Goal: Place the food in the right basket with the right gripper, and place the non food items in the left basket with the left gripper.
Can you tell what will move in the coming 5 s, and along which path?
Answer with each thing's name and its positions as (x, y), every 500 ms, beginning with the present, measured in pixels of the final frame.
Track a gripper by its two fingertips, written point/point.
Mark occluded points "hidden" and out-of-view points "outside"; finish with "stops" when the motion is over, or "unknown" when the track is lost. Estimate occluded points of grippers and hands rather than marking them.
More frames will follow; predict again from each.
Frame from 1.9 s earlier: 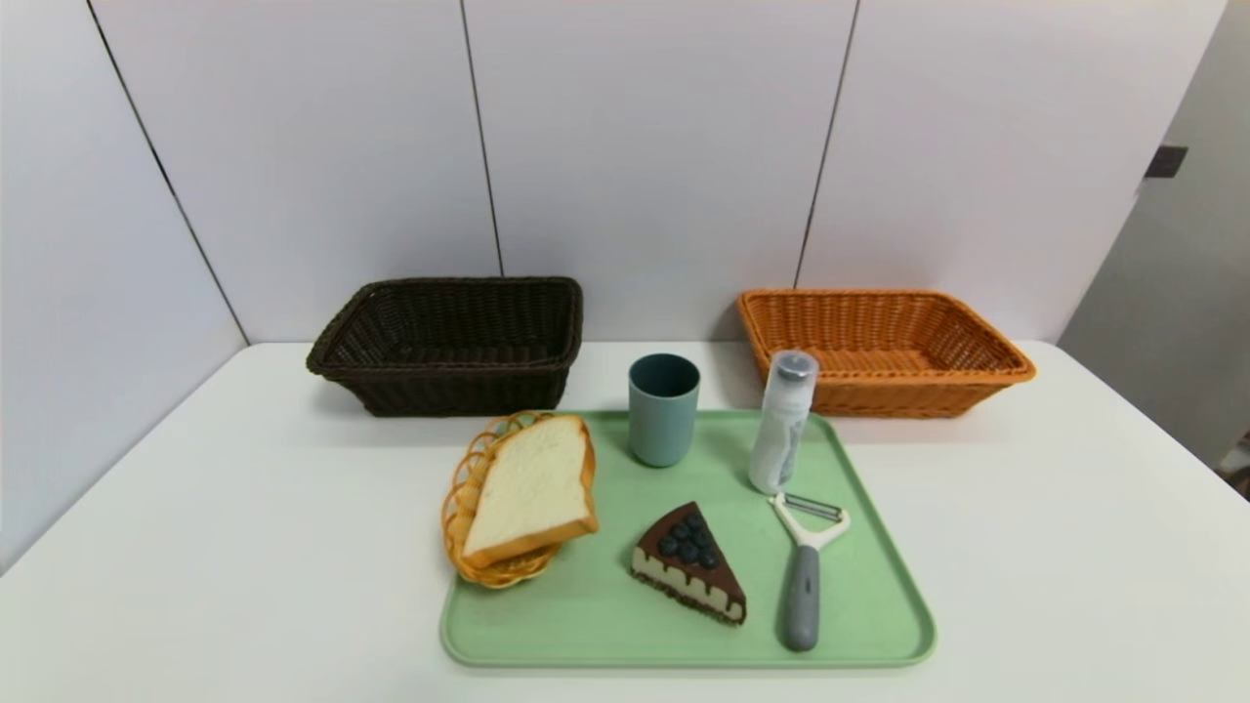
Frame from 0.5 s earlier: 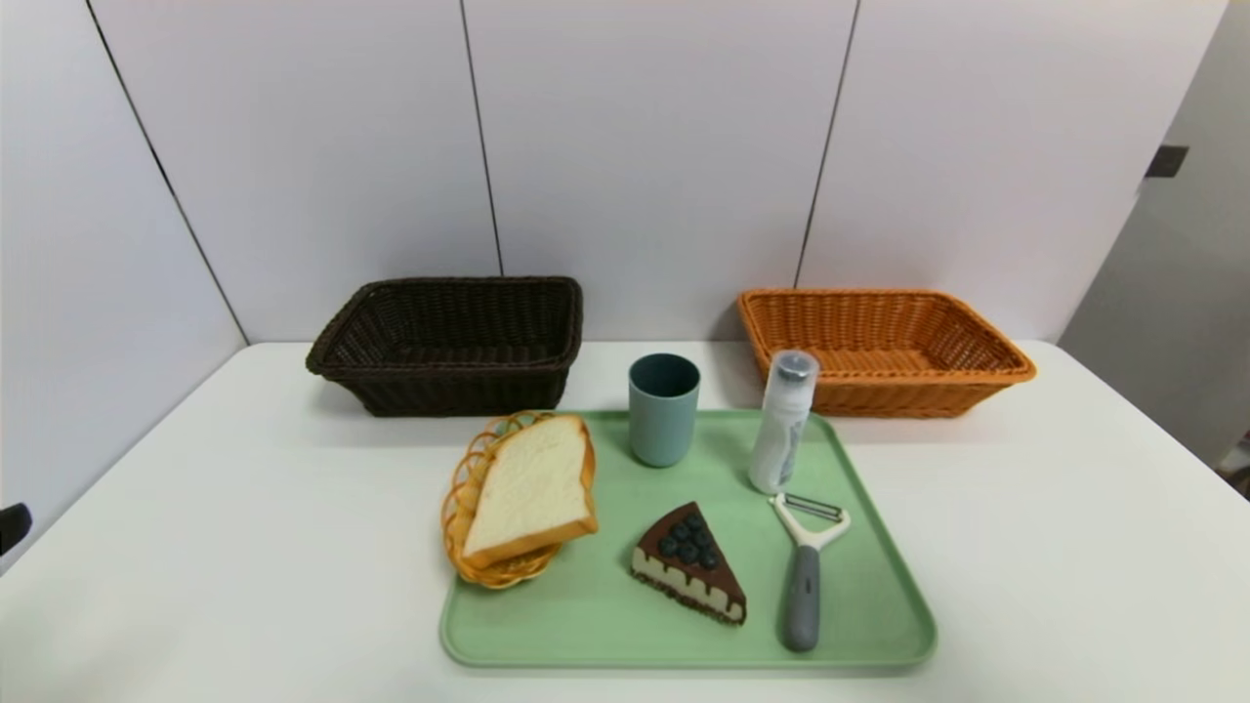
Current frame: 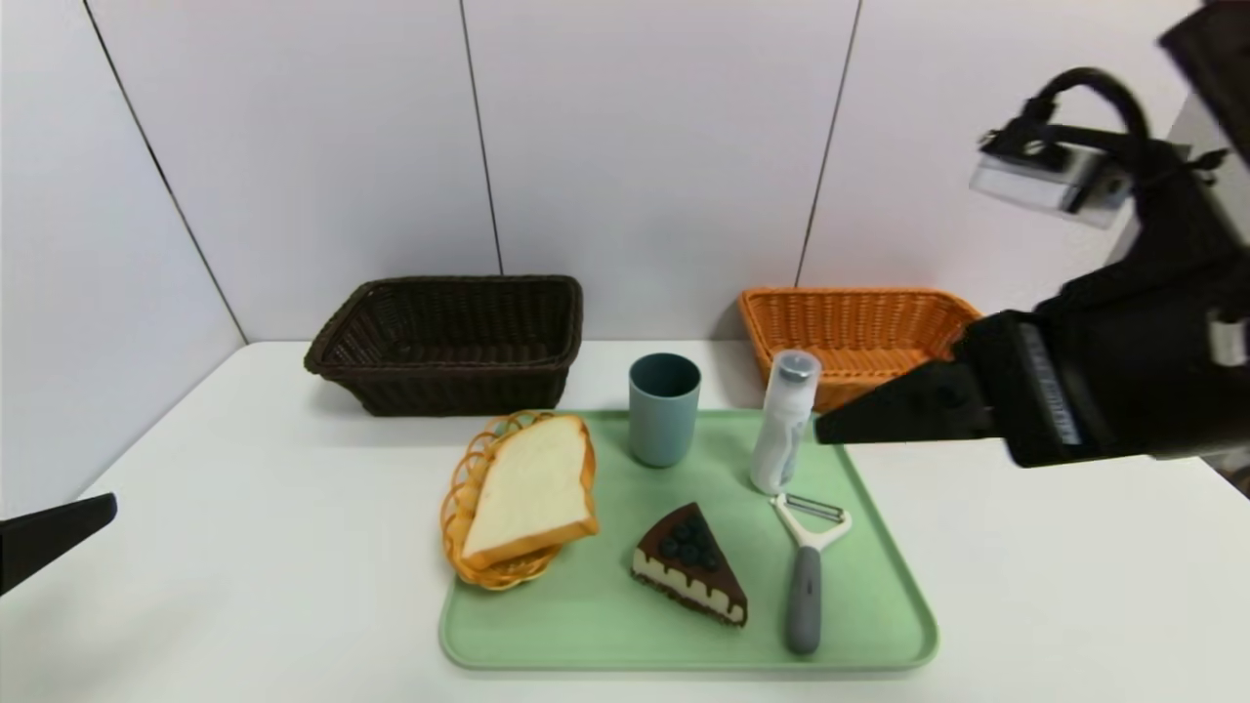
chocolate cake slice: (687, 564) (687, 564) (687, 564) (687, 564) (688, 563) (691, 553) (702, 524) (766, 364) (830, 205) (860, 239) (844, 304)
robot's left gripper: outside/(91, 503) (17, 508)/(150, 515) (45, 529)/(174, 541) (41, 528)/(170, 535) (32, 526)/(161, 533) (23, 524)/(152, 532) (7, 534)/(135, 542) (15, 545)/(143, 554) (24, 560)/(148, 572) (31, 549)/(155, 560) (29, 548)/(152, 560)
robot's right gripper: (841, 435)/(959, 428) (685, 555)/(807, 498) (664, 603)/(765, 532) (661, 596)/(754, 536) (656, 593)/(729, 542) (673, 585)/(711, 560) (668, 553)/(710, 527) (611, 331)/(658, 326) (786, 137)/(824, 149) (853, 231)/(888, 240) (836, 297)/(867, 304)

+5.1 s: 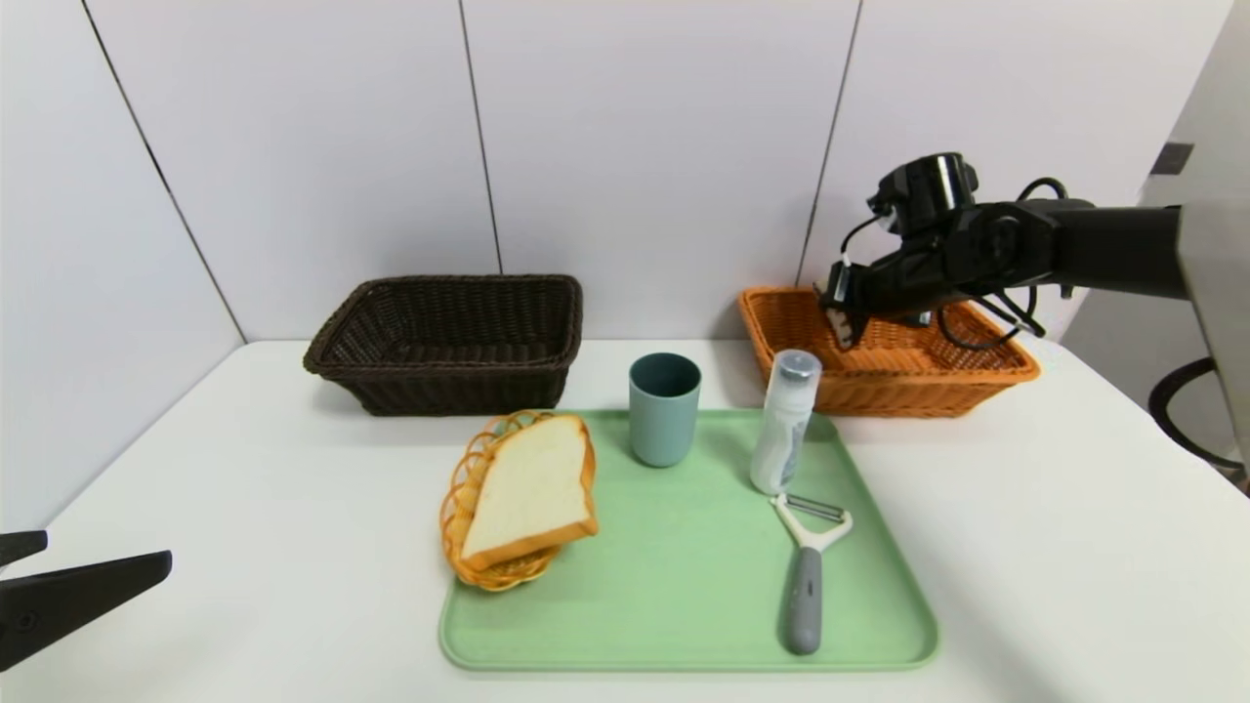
chocolate cake slice: (842, 312) (831, 329) stops
robot's left gripper: (28, 548)/(152, 560) (32, 548)/(150, 563) (41, 544)/(155, 559) (47, 543)/(159, 557) (42, 515)/(155, 529) (45, 510)/(162, 519) (38, 518)/(165, 524) (55, 521)/(180, 526) (64, 530)/(187, 537) (129, 481)/(248, 496) (83, 530)/(213, 547)
robot's right gripper: (834, 303)/(864, 310) (822, 328)/(852, 335) (820, 332)/(850, 339) (812, 324)/(863, 335) (820, 313)/(888, 324) (831, 265)/(912, 275) (849, 295)/(950, 300) (907, 405)/(1023, 396) (917, 473)/(1042, 487) (903, 482)/(1029, 501) (774, 432)/(872, 502)

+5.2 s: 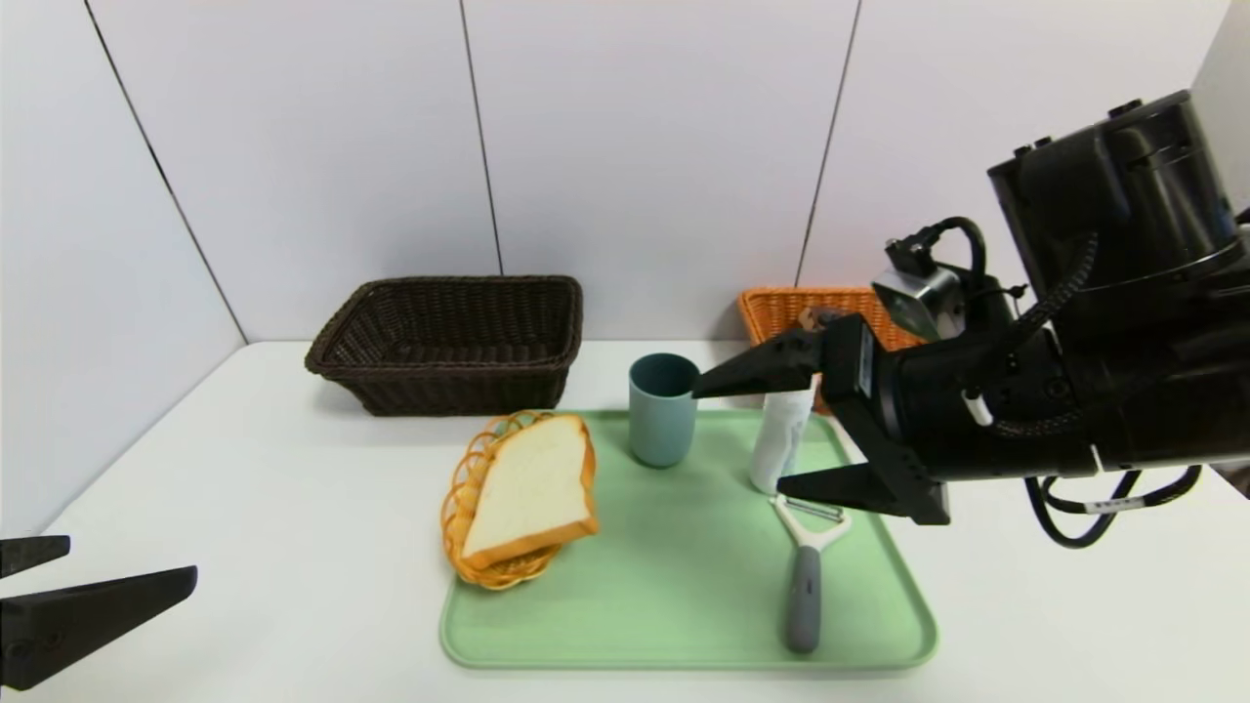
slice of white bread: (533, 490) (533, 490) (533, 490) (533, 490) (533, 490) (533, 490) (533, 490) (530, 487) (533, 485) (535, 452) (547, 372)
robot's left gripper: (53, 551)/(182, 572) outside/(121, 629) outside/(106, 647) outside/(91, 666) outside/(68, 684) stops
robot's right gripper: (711, 399)/(797, 485) (625, 418)/(700, 502) (602, 425)/(664, 510) (581, 430)/(635, 514) (561, 440)/(613, 522) (543, 425)/(591, 506) (544, 429)/(586, 502) (565, 468)/(567, 471) (568, 465)/(569, 468) (571, 432)/(573, 435) (589, 356)/(591, 360)

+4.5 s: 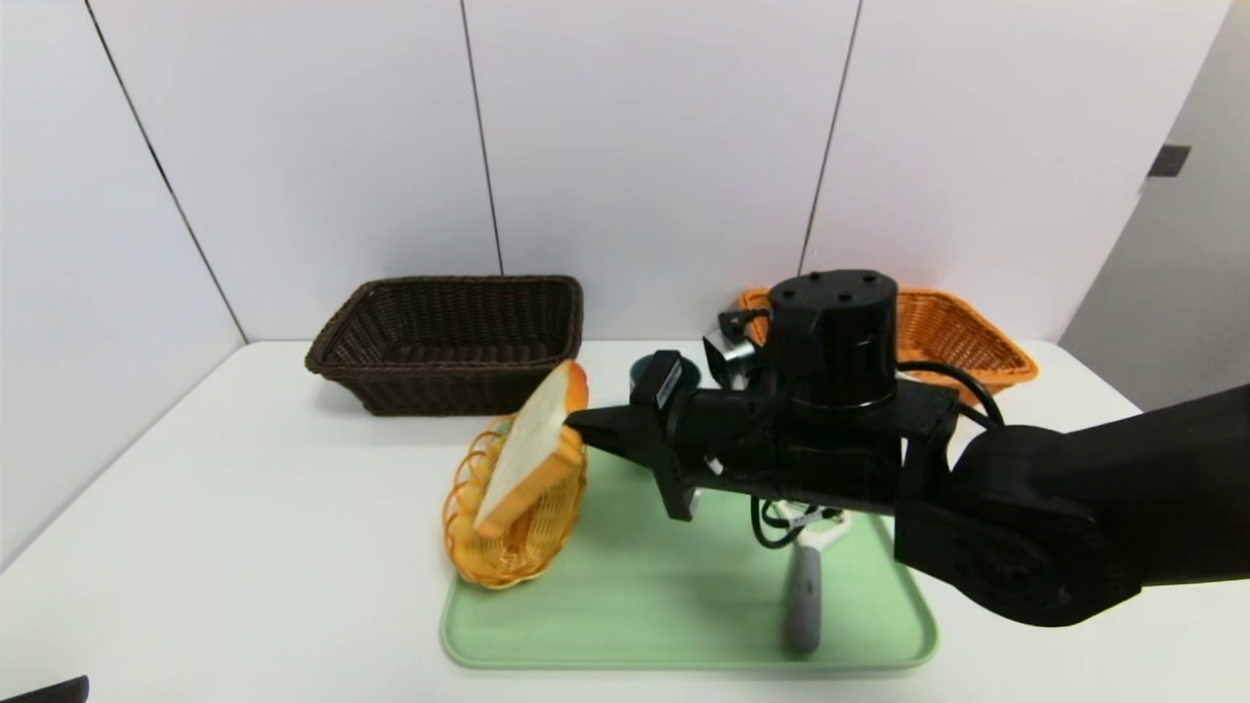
slice of white bread: (535, 449) (548, 367) (748, 161) (865, 139) (910, 192) (922, 249) (917, 293) (907, 321) (903, 337) (904, 353) (907, 358)
robot's left gripper: outside/(66, 687) outside/(67, 690) outside/(65, 701) outside outside outside/(52, 691) outside/(54, 690) outside/(44, 694) outside/(34, 700) outside/(28, 701) outside/(24, 695)
robot's right gripper: (572, 428)/(573, 431) (594, 347)/(595, 351) (795, 100)/(794, 106) (955, 93)/(954, 98) (977, 162)/(976, 166) (987, 219)/(987, 223) (971, 259)/(971, 262) (958, 292)/(958, 295) (947, 307)/(947, 310) (940, 288)/(943, 335) (923, 228)/(936, 305)

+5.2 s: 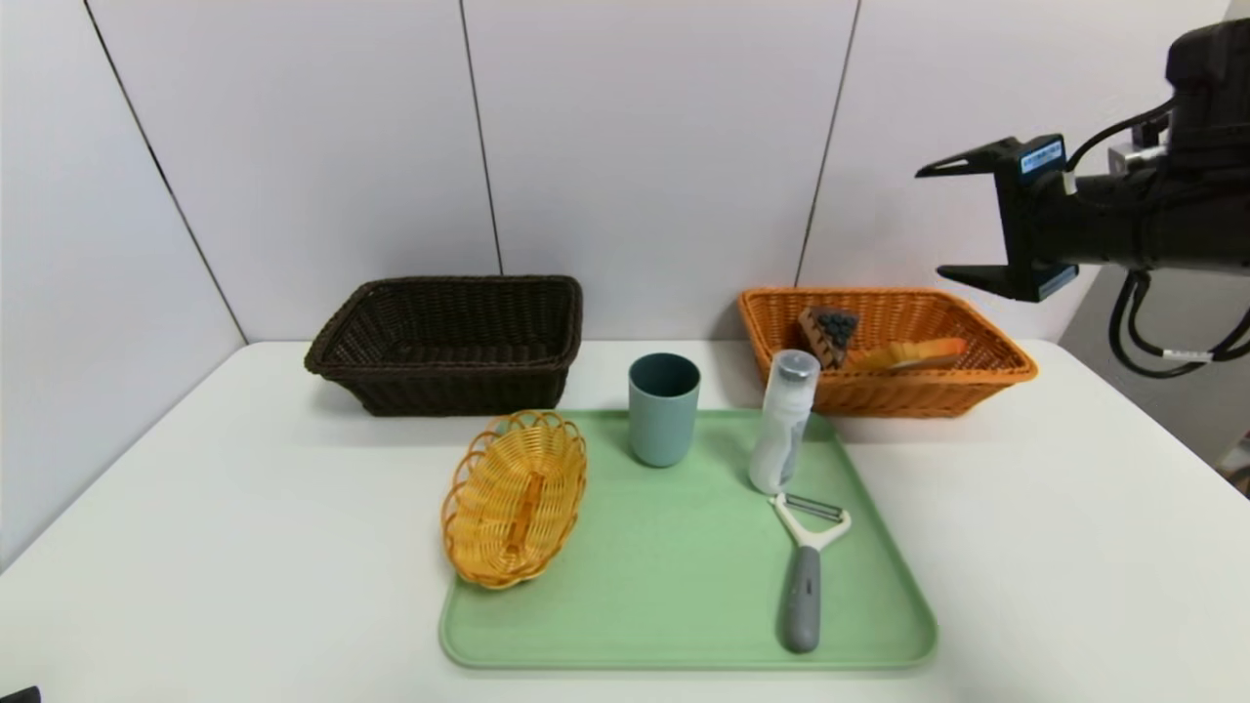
robot's left gripper: outside/(24, 692) outside/(22, 690) outside/(32, 695) outside/(34, 694) outside/(46, 691) outside/(51, 690) outside/(107, 649) (211, 489)/(300, 522) (450, 436)/(548, 480) (564, 426)/(670, 468) (596, 417)/(700, 457)
robot's right gripper: (927, 184)/(946, 272) (905, 206)/(963, 293) (921, 278)/(1025, 322) (896, 348)/(1005, 351) (866, 439)/(969, 419) (857, 465)/(956, 438) (868, 488)/(966, 459) (892, 499)/(993, 469) (953, 463)/(1063, 446) (1053, 371)/(1172, 371) (1065, 337)/(1183, 340)

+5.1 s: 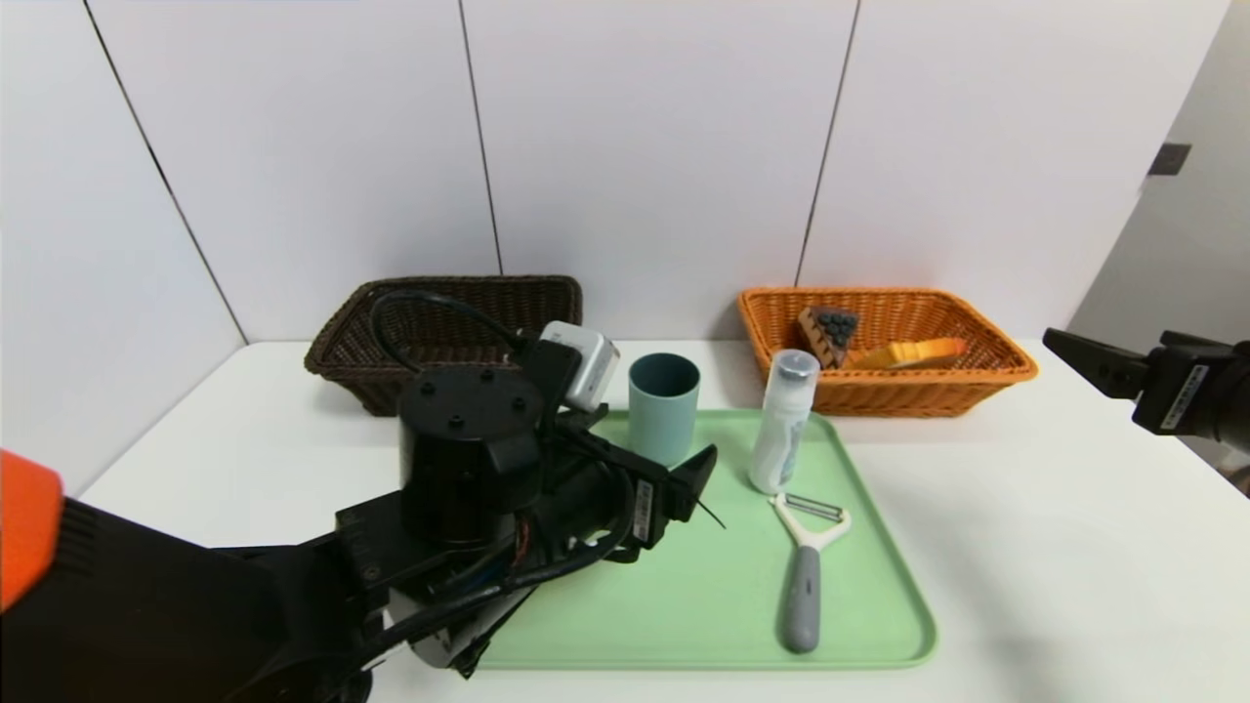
blue-grey cup: (662, 408) (662, 408) (662, 408) (662, 408) (662, 408) (662, 408) (662, 408) (662, 408) (666, 405) (654, 367) (600, 271)
robot's left gripper: (607, 414)/(709, 454) (630, 417)/(726, 455) (630, 407)/(724, 443) (623, 393)/(716, 423) (620, 391)/(709, 418) (631, 387)/(718, 412) (637, 384)/(721, 407) (637, 381)/(719, 402) (650, 384)/(706, 399) (651, 347)/(713, 362) (534, 237)/(606, 245)
robot's right gripper: (1064, 341)/(1182, 344) (1062, 351)/(1180, 354) (1061, 366)/(1177, 367) (1057, 377)/(1174, 378) (1056, 383)/(1173, 381) (1062, 385)/(1179, 382) (1063, 395)/(1181, 392) (1062, 404)/(1179, 400) stops

